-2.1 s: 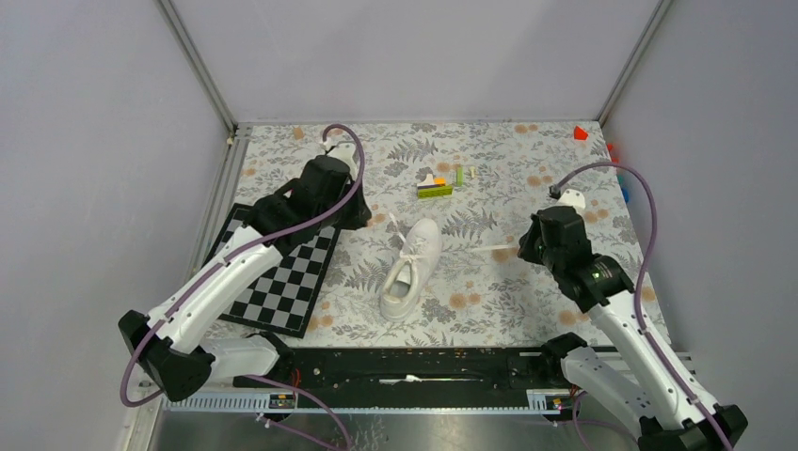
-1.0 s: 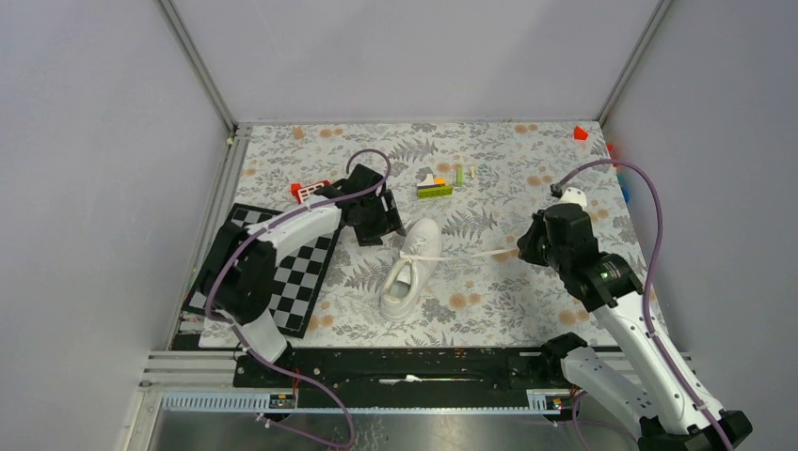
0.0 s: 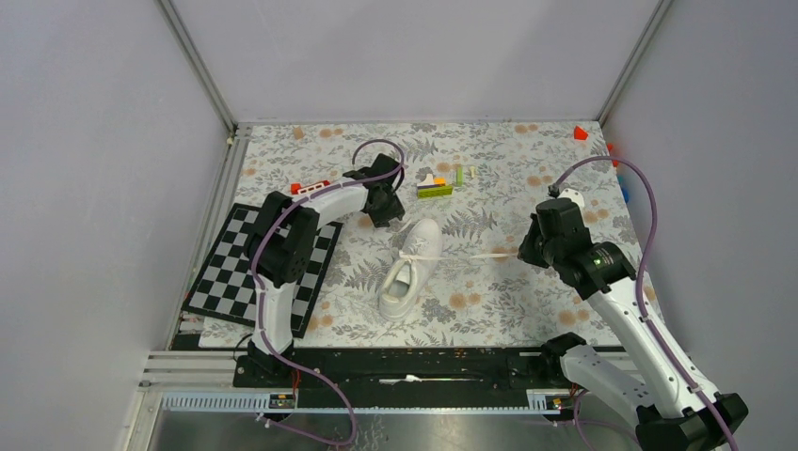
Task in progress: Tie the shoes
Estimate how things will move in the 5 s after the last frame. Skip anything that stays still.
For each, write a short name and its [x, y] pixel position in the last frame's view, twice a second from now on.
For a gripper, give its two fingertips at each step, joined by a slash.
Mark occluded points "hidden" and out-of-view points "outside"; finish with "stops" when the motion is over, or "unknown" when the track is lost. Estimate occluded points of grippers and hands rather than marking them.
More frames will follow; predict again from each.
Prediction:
white shoelace: [446, 253] [446, 253] [446, 252] [446, 252] [446, 252] [446, 252] [446, 252] [442, 252] [433, 253] [419, 252] [414, 251]
robot's left gripper: [388, 223]/[398, 218] [393, 219]/[401, 215] [389, 218]/[389, 218] [362, 183]/[362, 183] [374, 212]/[389, 210] [383, 216]/[396, 214] [386, 216]/[387, 216] [361, 191]/[361, 190] [350, 198]/[350, 198] [292, 170]/[292, 170] [283, 190]/[283, 190]

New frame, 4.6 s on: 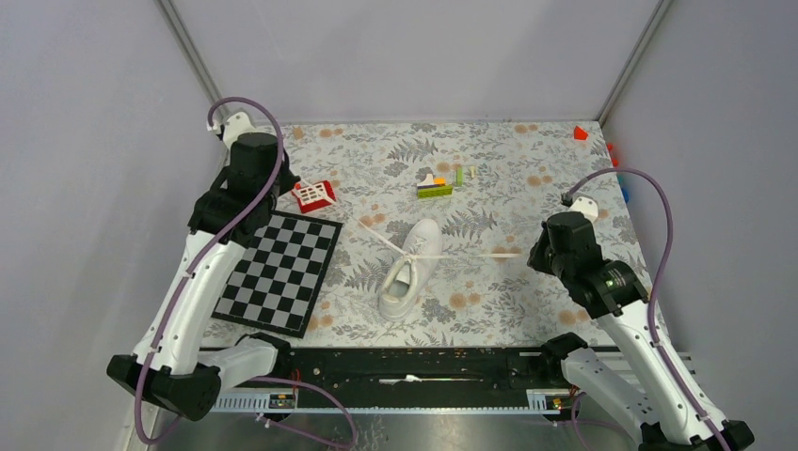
white shoelace: [415, 252] [413, 250] [408, 245] [393, 225] [391, 230] [405, 245] [427, 260] [436, 266] [430, 266] stops
robot's left gripper: [284, 170]/[285, 170] [289, 192]/[289, 192] [323, 198]/[323, 198] [352, 228]/[353, 228] [388, 230]/[388, 231] [426, 236]/[426, 236] [480, 229]/[481, 229] [474, 221]/[506, 229] [354, 242]/[372, 237] [380, 284]/[397, 281] [358, 263]/[381, 255]
robot's right gripper: [533, 250]/[533, 250] [532, 255]/[532, 255] [476, 179]/[476, 179] [378, 128]/[378, 128] [357, 164]/[357, 164] [374, 173]/[402, 171] [534, 196]/[571, 210] [546, 240]/[584, 255] [468, 277]/[487, 290] [466, 265]/[481, 283] [474, 268]/[487, 286]

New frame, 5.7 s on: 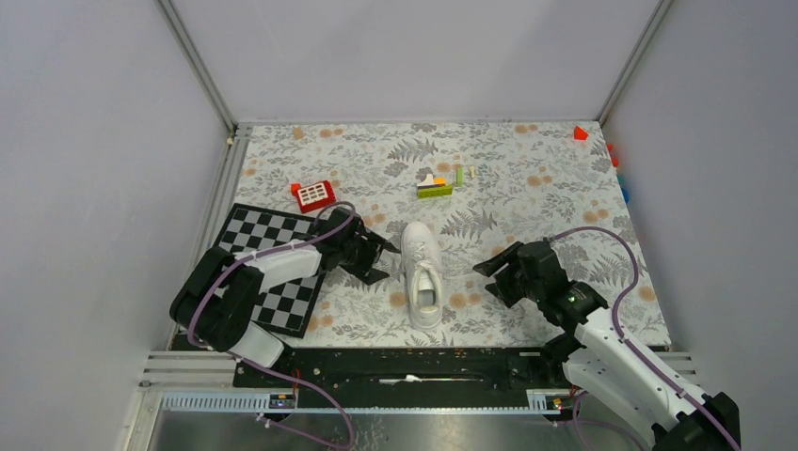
white shoelace: [431, 268] [431, 268] [431, 268] [431, 267] [431, 265] [423, 262] [419, 260] [415, 258] [417, 258] [430, 257] [428, 262]
robot's left gripper: [389, 274]/[399, 252] [402, 264]/[404, 249] [401, 257]/[402, 245] [398, 252]/[399, 246] [394, 241]/[394, 240] [381, 231]/[381, 231] [378, 231]/[378, 231] [378, 232]/[378, 232] [372, 236]/[372, 236] [368, 254]/[368, 254] [355, 272]/[355, 272]
robot's right gripper: [475, 267]/[486, 284] [475, 268]/[486, 285] [475, 269]/[487, 286] [475, 268]/[487, 286] [477, 269]/[488, 287] [457, 266]/[464, 288] [446, 265]/[450, 286] [441, 260]/[441, 262] [463, 256]/[463, 256] [495, 232]/[495, 232] [498, 244]/[498, 244]

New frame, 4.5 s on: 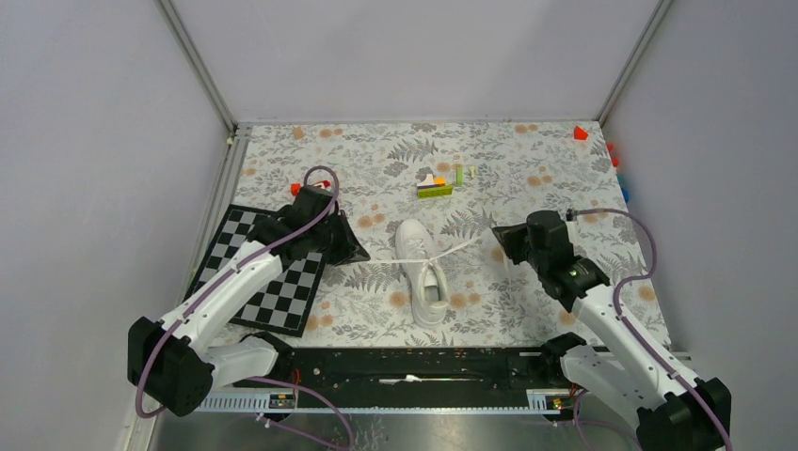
white shoelace: [431, 257] [428, 262] [432, 264] [432, 262] [431, 262] [428, 263] [424, 267] [426, 269] [429, 270] [434, 271] [437, 274]
robot's left gripper: [368, 256]/[368, 256] [354, 272]/[355, 272] [358, 263]/[359, 263] [357, 250]/[358, 250] [358, 245]/[358, 244] [354, 257]/[354, 257] [357, 288]/[357, 288] [402, 276]/[402, 276] [415, 278]/[416, 278] [379, 273]/[379, 273] [374, 272]/[374, 272]
robot's right gripper: [496, 229]/[496, 229] [499, 246]/[499, 246] [509, 262]/[509, 262] [505, 260]/[505, 260] [503, 264]/[503, 264] [501, 260]/[501, 260] [494, 260]/[494, 260] [476, 274]/[476, 274] [469, 287]/[469, 287] [496, 291]/[496, 291] [488, 264]/[511, 273]

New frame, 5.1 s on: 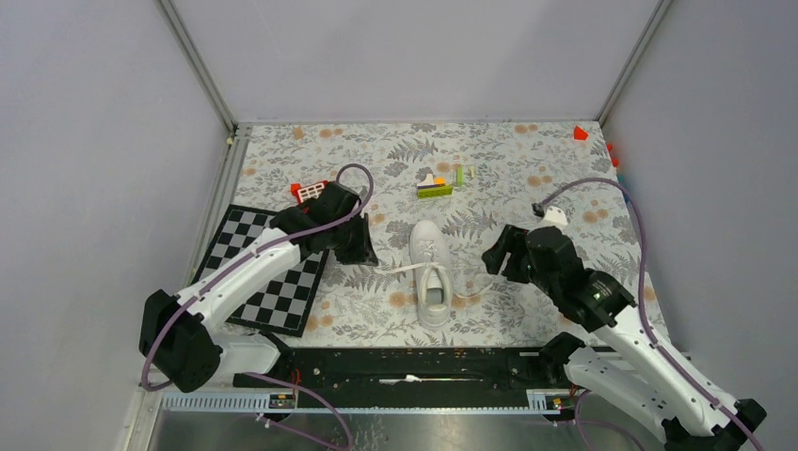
robot's left gripper: [376, 262]/[377, 262] [375, 260]/[375, 260] [375, 260]/[375, 260] [375, 257]/[375, 257] [374, 257]/[374, 256] [376, 258]/[376, 258] [393, 273]/[405, 271] [378, 245]/[391, 246] [402, 253]/[414, 263] [415, 258]/[427, 270] [424, 256]/[433, 266]
robot's right gripper: [482, 256]/[506, 260] [418, 278]/[432, 263] [397, 274]/[405, 255] [394, 270]/[400, 256] [399, 264]/[400, 262] [408, 260]/[408, 260] [423, 254]/[423, 254] [428, 252]/[428, 252] [420, 249]/[420, 249] stops

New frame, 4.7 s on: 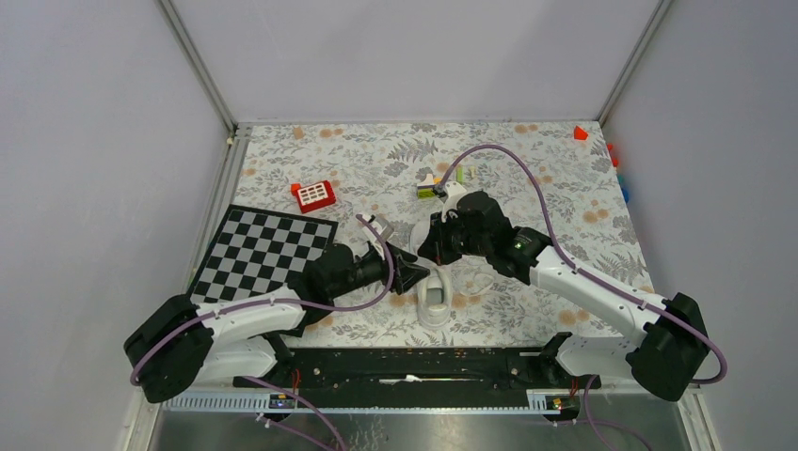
robot's left gripper: [418, 258]/[429, 270] [425, 255]/[433, 263] [427, 256]/[434, 262] [432, 259]/[433, 260] [433, 259]/[433, 259] [433, 265]/[433, 265] [426, 269]/[427, 271] [397, 255]/[409, 264] [390, 281]/[405, 291] [405, 279]/[414, 286] [413, 283]/[413, 283]
robot's right gripper: [419, 251]/[419, 251] [419, 251]/[419, 251] [419, 251]/[419, 251] [420, 249]/[420, 249] [425, 246]/[426, 245] [431, 244]/[431, 244] [431, 244]/[431, 244] [440, 245]/[441, 244] stops

